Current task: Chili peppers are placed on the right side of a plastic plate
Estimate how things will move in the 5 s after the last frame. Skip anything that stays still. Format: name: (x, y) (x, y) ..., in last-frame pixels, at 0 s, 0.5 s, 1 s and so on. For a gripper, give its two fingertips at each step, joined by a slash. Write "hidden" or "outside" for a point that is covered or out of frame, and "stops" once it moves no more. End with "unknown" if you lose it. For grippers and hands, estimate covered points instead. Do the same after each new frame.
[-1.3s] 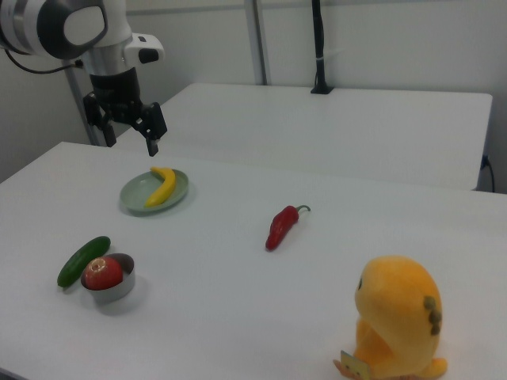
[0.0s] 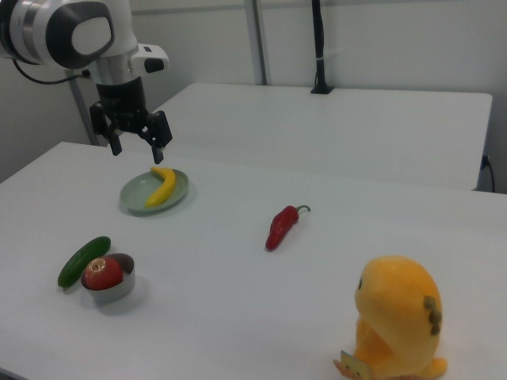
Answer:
red chili pepper: (283, 226) (283, 226) (283, 226) (283, 226) (283, 226) (283, 225) (283, 225) (277, 211) (255, 168) (218, 167) (193, 175)
gripper: (160, 161)/(122, 153) (189, 148)/(153, 142) (243, 157)/(210, 152) (283, 190)/(251, 186) (296, 212)/(265, 208) (300, 223)/(271, 219) (293, 224)/(280, 223) (293, 215)/(280, 213) (269, 164)/(255, 163) (215, 156)/(202, 154) (200, 177)/(187, 175)

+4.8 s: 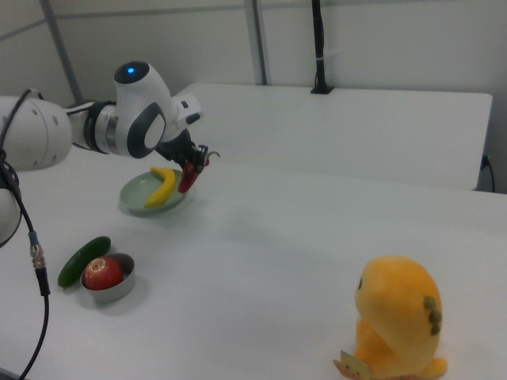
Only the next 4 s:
red chili pepper: (193, 172) (193, 182) (193, 192) (193, 198) stops
gripper: (202, 170)/(189, 168) (200, 187)/(187, 185) (201, 194)/(189, 192) (202, 196)/(188, 193) (207, 195)/(179, 190) (205, 170)/(176, 165) (180, 140)/(146, 135) (143, 148)/(107, 141) (140, 159)/(106, 151)

